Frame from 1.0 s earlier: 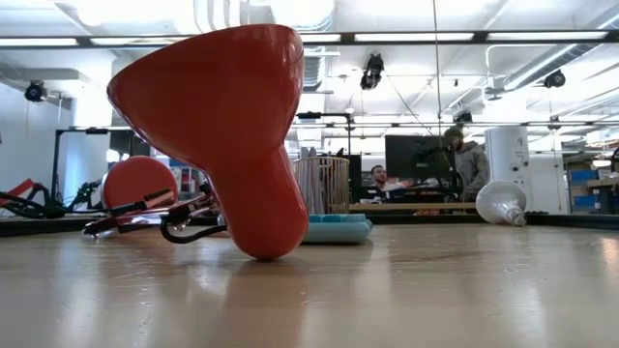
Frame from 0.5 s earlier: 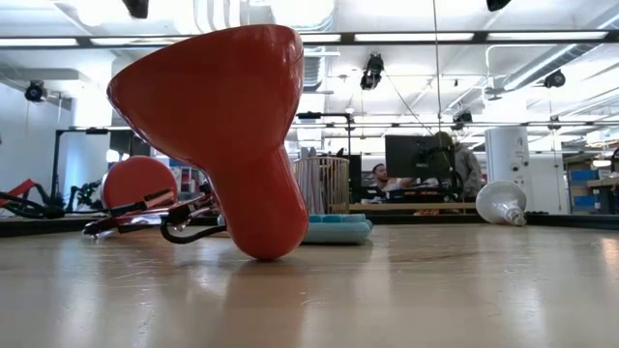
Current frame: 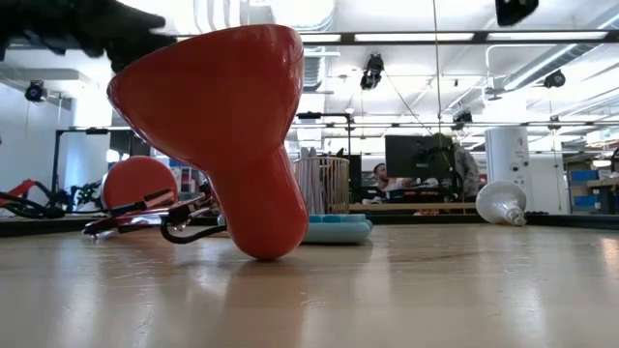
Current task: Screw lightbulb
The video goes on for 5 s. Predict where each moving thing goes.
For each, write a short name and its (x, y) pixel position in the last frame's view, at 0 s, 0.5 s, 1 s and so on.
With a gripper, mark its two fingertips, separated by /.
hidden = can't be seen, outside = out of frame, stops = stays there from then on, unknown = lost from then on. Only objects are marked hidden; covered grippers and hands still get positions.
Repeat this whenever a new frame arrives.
left gripper: (164, 21)/(176, 40) (154, 8)/(168, 23) (133, 2)/(152, 14) (114, 2)/(140, 22) (114, 12)/(140, 30) (139, 52)/(160, 64) (159, 96)/(177, 101) (167, 118)/(185, 120) (172, 128)/(190, 129) (176, 135)/(193, 135) (178, 140)/(195, 138)
right gripper: outside outside outside (546, 2)/(552, 0) (539, 24)/(544, 17) (530, 37)/(535, 28) stops

